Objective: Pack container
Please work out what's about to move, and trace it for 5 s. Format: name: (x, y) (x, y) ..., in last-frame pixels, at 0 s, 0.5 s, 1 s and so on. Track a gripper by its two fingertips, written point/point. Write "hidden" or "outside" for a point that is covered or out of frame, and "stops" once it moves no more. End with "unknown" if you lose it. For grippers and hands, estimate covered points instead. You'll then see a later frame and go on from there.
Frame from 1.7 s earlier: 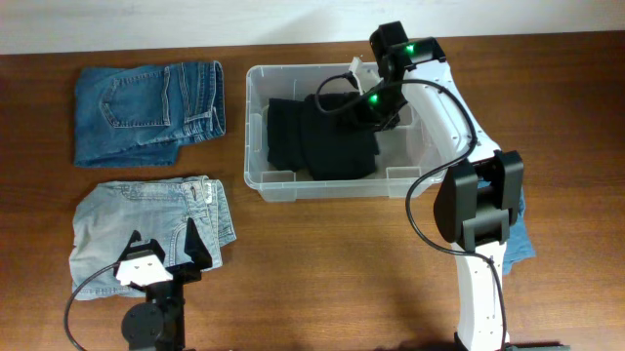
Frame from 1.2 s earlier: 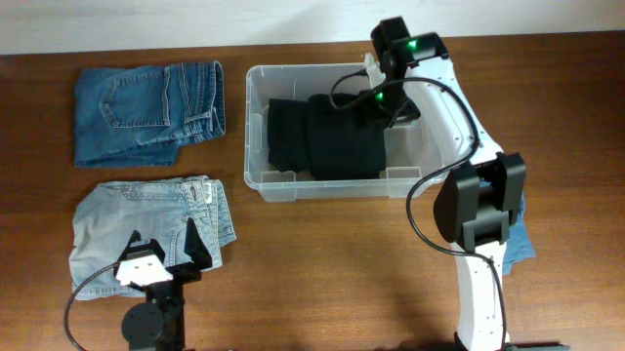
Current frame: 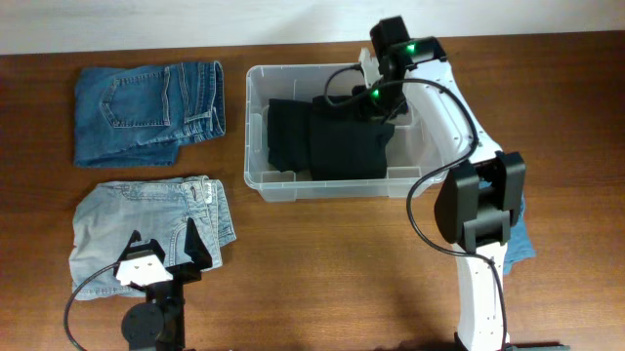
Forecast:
small blue shirt with plaid cuff: (494, 217) (494, 217) (494, 217) (494, 217) (494, 217) (494, 217) (494, 217) (494, 217) (494, 217) (502, 202) (508, 191)
robot's right gripper: (357, 118)/(366, 117) (326, 118)/(335, 116) (322, 131)/(332, 129) (340, 83)/(378, 78) (461, 30)/(516, 42) (529, 116)/(573, 137) (519, 174)/(520, 174) (498, 216)/(498, 216) (499, 215)/(499, 215) (504, 189)/(507, 191) (563, 183)/(565, 187)

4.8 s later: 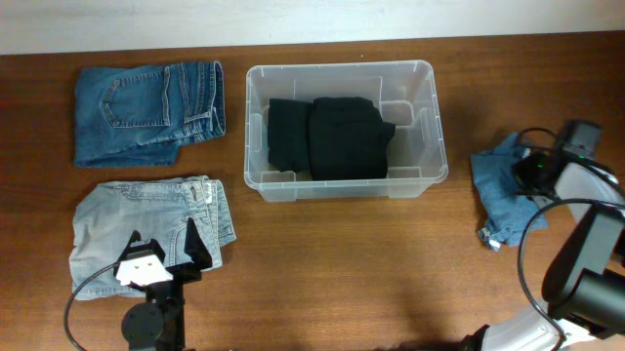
small blue shirt with plaid cuff: (508, 191) (508, 191) (508, 191) (508, 191) (535, 195) (557, 205) stops
robot's right gripper: (534, 180)/(537, 184) (574, 152)/(577, 156) (496, 187)/(501, 190) (505, 187)/(513, 193) (541, 194)/(547, 199) (577, 186)/(587, 201) (531, 160)/(579, 182) (538, 177)/(588, 192) (532, 191)/(583, 202) (529, 199)/(579, 208) (527, 207)/(577, 214)

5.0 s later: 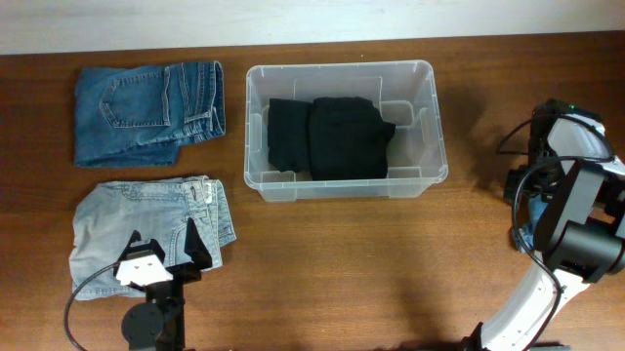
small blue shirt with plaid cuff: (560, 205) (561, 205) (564, 204) (568, 202) (567, 188) (547, 143) (503, 81) (450, 58) (425, 67) (404, 92) (390, 129)
robot's right gripper: (527, 207)/(577, 214) (538, 212)/(588, 221) (546, 215)/(585, 220) (555, 213)/(572, 216) (560, 212)/(560, 212) (579, 128)/(579, 128) (526, 57)/(526, 57) (445, 50)/(446, 50) (427, 66)/(427, 66) (401, 85)/(401, 85) (393, 128)/(393, 128)

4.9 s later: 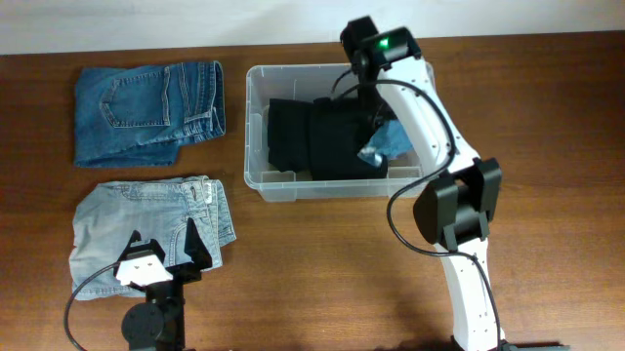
robot's right gripper: (393, 120)/(393, 120) (393, 137)/(394, 136) (389, 124)/(400, 123) (388, 95)/(390, 95) (387, 123)/(387, 123) (375, 135)/(375, 135) (385, 95)/(385, 95) (386, 107)/(386, 107) (391, 112)/(391, 112) (395, 91)/(395, 91) (382, 121)/(382, 121)

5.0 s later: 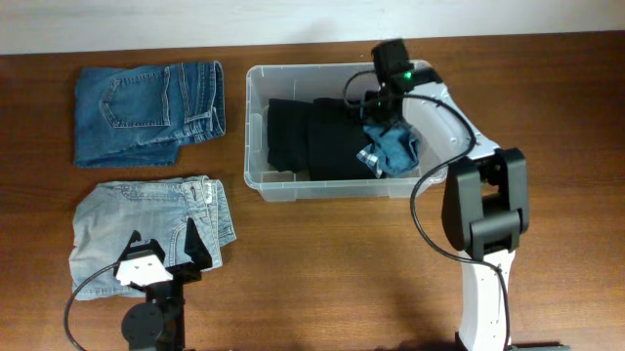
robot's left gripper: (139, 233)/(189, 221) (139, 233)/(189, 221) (139, 233)/(189, 221) (139, 233)/(189, 221) (139, 233)/(189, 221) (139, 233)/(189, 221) (139, 233)/(189, 221) (139, 233)/(189, 221) (139, 233)/(189, 221) (129, 225)/(182, 214) (101, 214)/(163, 199)
robot's right gripper: (382, 121)/(382, 121) (387, 122)/(387, 122) (404, 126)/(404, 126) (401, 167)/(401, 167) (403, 138)/(403, 138) (480, 85)/(530, 103) (556, 111)/(598, 145) (549, 122)/(589, 155) stops

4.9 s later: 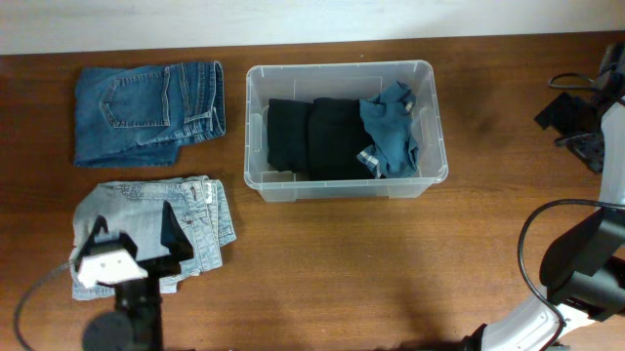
light blue folded jeans: (149, 235) (149, 235) (149, 235) (149, 235) (149, 235) (151, 230) (153, 223) (155, 216) (118, 177) (159, 110) (245, 71)
robot's left gripper: (105, 220)/(166, 207) (99, 161)/(159, 150) (51, 208)/(106, 188) (67, 232)/(114, 209) (73, 247)/(116, 222) (81, 244)/(119, 222) (107, 223)/(109, 222) (119, 209)/(121, 207) (82, 149)/(85, 147) (122, 87)/(126, 87) (225, 48)/(229, 49)

